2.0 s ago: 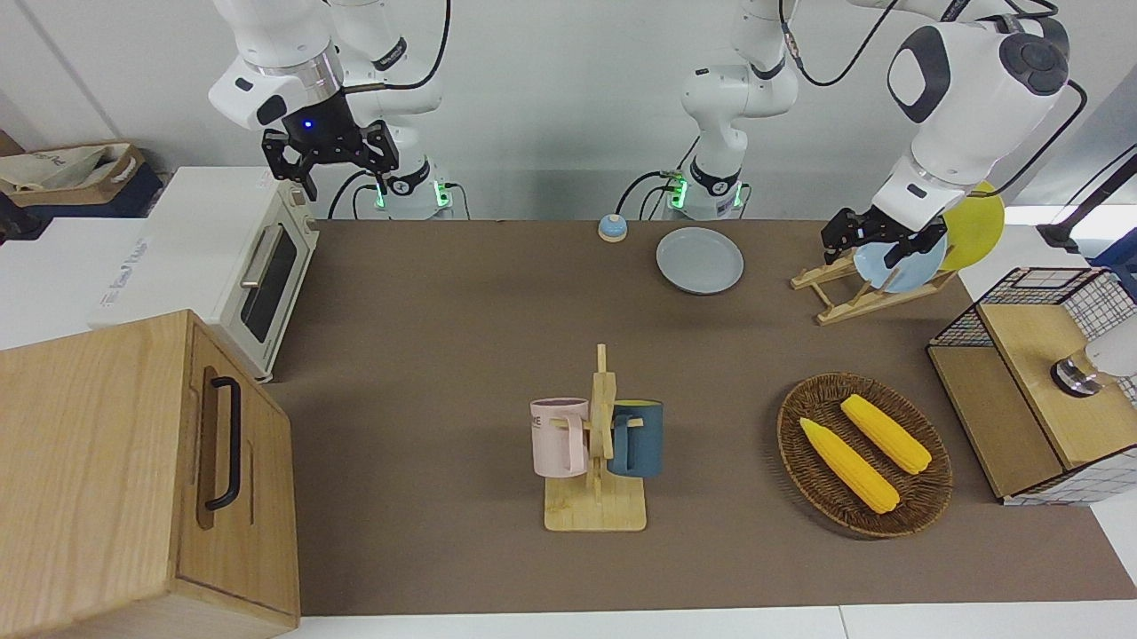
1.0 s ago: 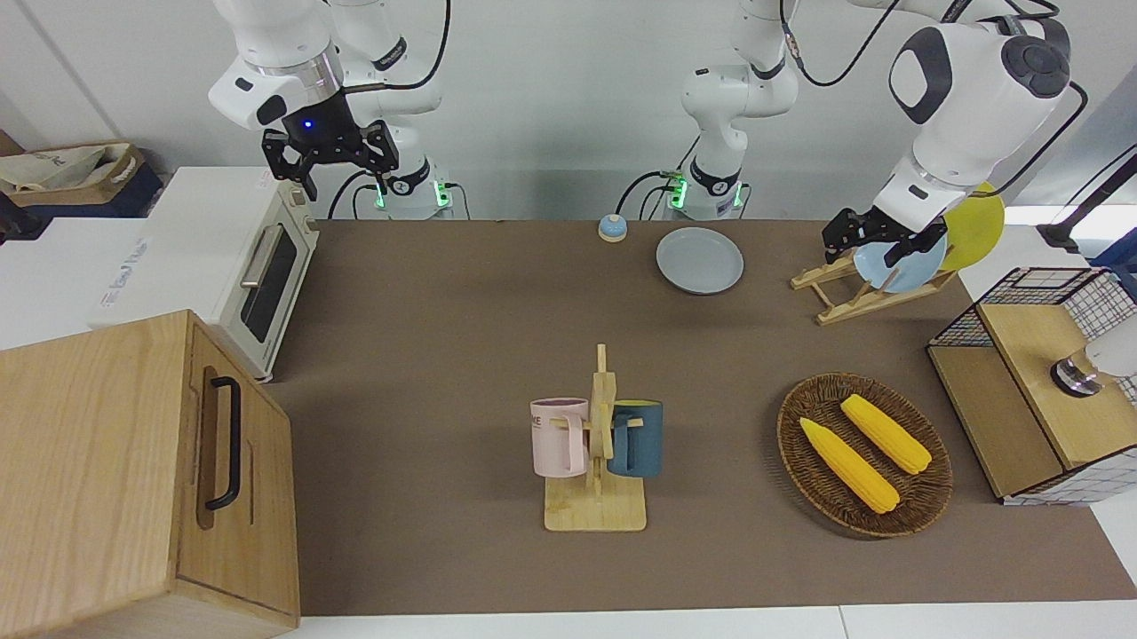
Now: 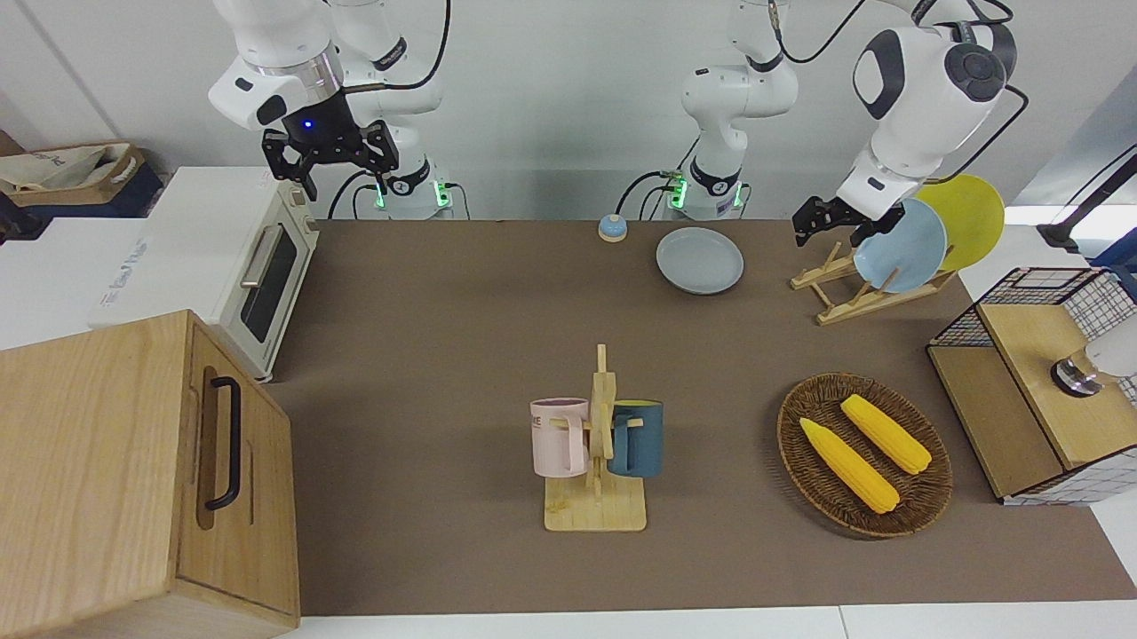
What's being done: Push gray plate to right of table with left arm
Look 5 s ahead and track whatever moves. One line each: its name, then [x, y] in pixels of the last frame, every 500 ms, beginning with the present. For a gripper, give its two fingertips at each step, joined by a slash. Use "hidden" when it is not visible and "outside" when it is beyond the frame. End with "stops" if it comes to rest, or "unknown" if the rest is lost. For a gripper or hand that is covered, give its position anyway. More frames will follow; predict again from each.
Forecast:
gray plate: [700, 261] [700, 261] [700, 261] [700, 261] [700, 261] [700, 261] [700, 261] [700, 261] [700, 261] [695, 267] [663, 279]
robot's left gripper: [778, 236]/[825, 235] [759, 235]/[802, 234] [735, 252]/[778, 249] [727, 278]/[768, 276] [720, 277]/[762, 276] [717, 276]/[758, 276] [721, 275]/[762, 280] [721, 278]/[756, 284] [733, 283]/[743, 285] [731, 284]/[736, 285] [701, 289]/[703, 289]

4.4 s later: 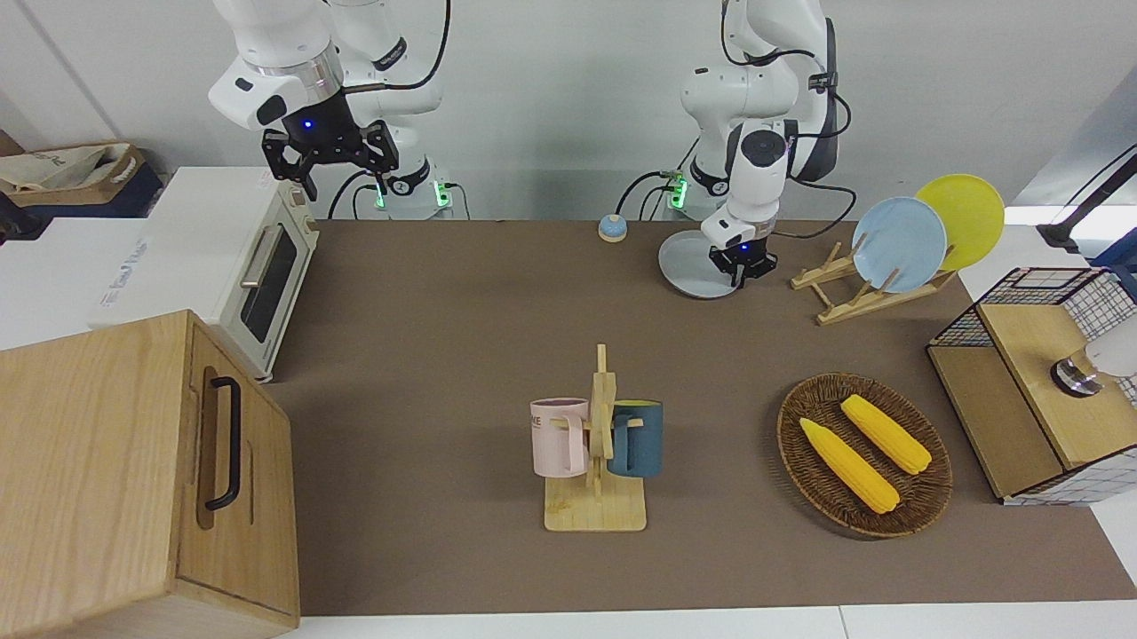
gray plate: [702, 264] [668, 278] [642, 283] [616, 287] [591, 290] [565, 294] [546, 297] [528, 298] [513, 300] [499, 300] [476, 301]
robot's left gripper: [735, 283]/[740, 284] [707, 288]/[710, 288] [675, 292]/[677, 292] [656, 295]/[658, 295] [633, 295]/[636, 295] [605, 297]/[607, 297] [588, 298]/[590, 298] [567, 298]/[570, 298] [551, 298]/[553, 298] [542, 297]/[545, 297] [520, 298]/[523, 297]

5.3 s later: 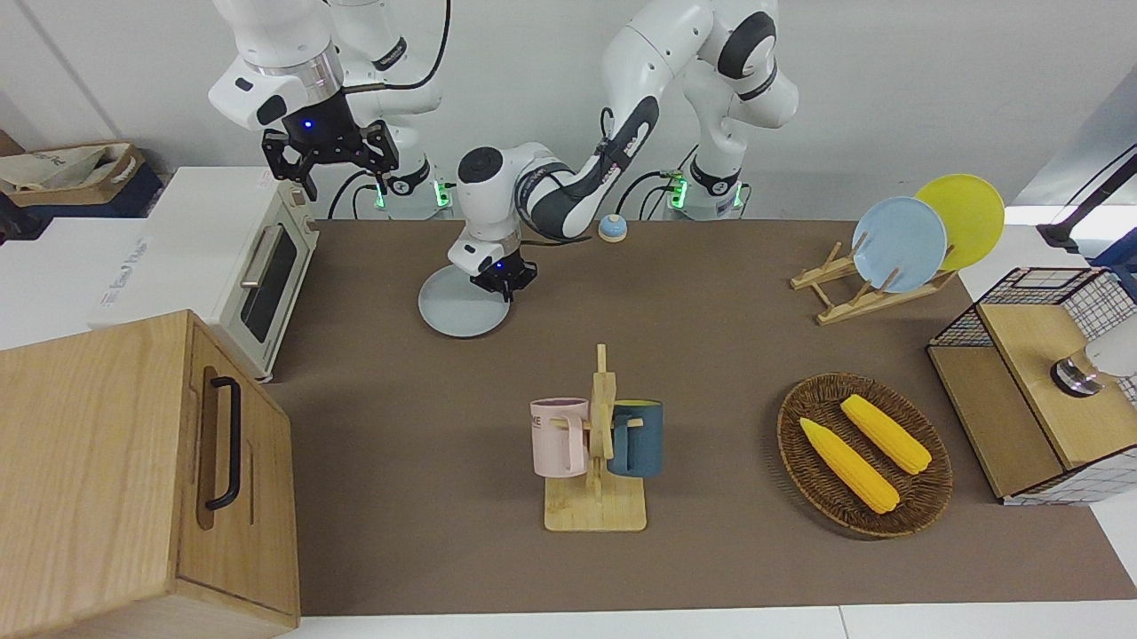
robot's left gripper: [508, 299]/[510, 299] [498, 301]/[501, 300] [489, 304]/[505, 302] [475, 303]/[517, 299] [476, 303]/[519, 298] [502, 295]/[548, 286] [554, 279]/[604, 269] [633, 260]/[686, 248] [726, 255]/[783, 247] [794, 246]/[853, 245] [805, 245]/[863, 246]

